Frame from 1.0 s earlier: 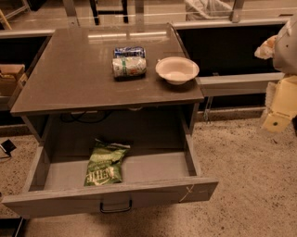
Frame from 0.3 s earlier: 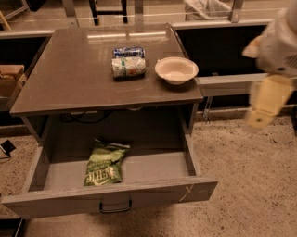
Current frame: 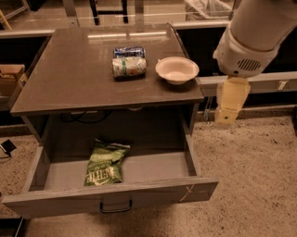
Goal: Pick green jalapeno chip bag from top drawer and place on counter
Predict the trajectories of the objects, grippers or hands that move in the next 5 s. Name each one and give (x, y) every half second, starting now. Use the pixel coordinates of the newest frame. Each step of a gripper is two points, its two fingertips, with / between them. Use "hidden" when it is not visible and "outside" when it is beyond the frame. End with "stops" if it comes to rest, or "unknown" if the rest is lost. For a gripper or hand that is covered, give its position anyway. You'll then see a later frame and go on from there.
robot gripper: (224, 124)/(214, 56) (184, 143)/(167, 82) (174, 149)/(145, 91) (162, 152)/(124, 98) (156, 152)/(108, 106) (148, 150)/(90, 117) (145, 147)/(82, 126) (145, 145)/(82, 131) (142, 143)/(83, 138) (139, 150)/(88, 148) (125, 156)/(91, 154)

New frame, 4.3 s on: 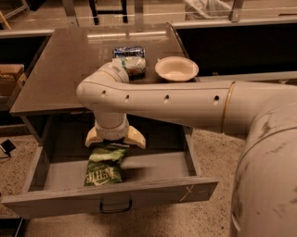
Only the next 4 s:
green jalapeno chip bag: (105, 163) (102, 164) (99, 165) (95, 164) (84, 140) (76, 111) (63, 79) (59, 58) (57, 53)
robot gripper: (144, 148)/(87, 146) (130, 154)/(90, 152) (115, 160)/(92, 159) (102, 162)/(92, 160) (92, 133)/(82, 131) (78, 98)/(67, 98) (63, 63)/(51, 63) (58, 44)/(47, 43) (57, 42)/(46, 39)

